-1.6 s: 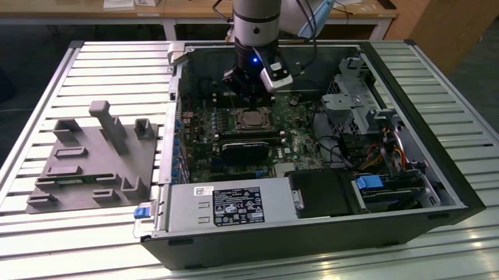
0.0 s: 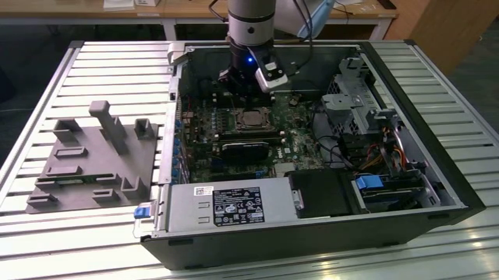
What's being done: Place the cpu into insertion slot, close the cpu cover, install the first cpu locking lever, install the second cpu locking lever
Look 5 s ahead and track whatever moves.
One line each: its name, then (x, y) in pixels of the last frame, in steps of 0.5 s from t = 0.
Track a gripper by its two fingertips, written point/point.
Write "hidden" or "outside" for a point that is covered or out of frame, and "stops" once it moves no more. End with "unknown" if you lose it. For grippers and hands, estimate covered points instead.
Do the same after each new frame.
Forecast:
gripper: (251, 111)/(251, 111) (246, 111)/(246, 111) (243, 111)/(243, 111) (240, 112)/(239, 112) (237, 112)/(237, 112) (234, 112)/(234, 112) (232, 112)/(232, 112) (229, 111)/(229, 111) (228, 109)/(228, 109) stops

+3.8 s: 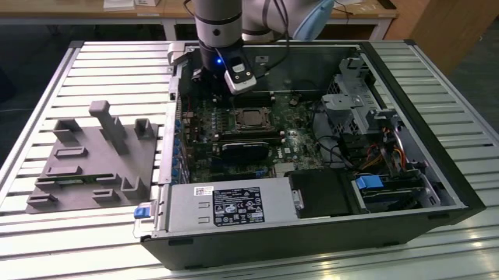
metal cpu locking lever: (232, 100) (232, 100) (232, 100) (232, 100) (232, 100) (232, 100) (232, 100) (232, 100) (235, 101) (241, 101) (246, 102)
gripper: (229, 109)/(229, 109) (227, 108)/(227, 108) (227, 106)/(227, 106) (227, 104)/(227, 104) (227, 101)/(227, 101) (226, 100)/(226, 100) (225, 98)/(225, 98) (226, 98)/(225, 98) (229, 98)/(229, 98) (234, 97)/(234, 97) (239, 97)/(239, 97)

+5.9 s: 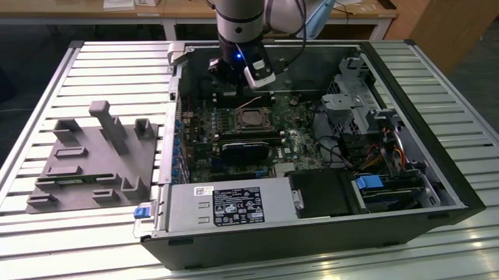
gripper: (242, 97)/(242, 97) (244, 97)/(244, 97) (248, 97)/(248, 97) (251, 96)/(251, 96) (251, 98)/(251, 98) (251, 100)/(251, 100) stops

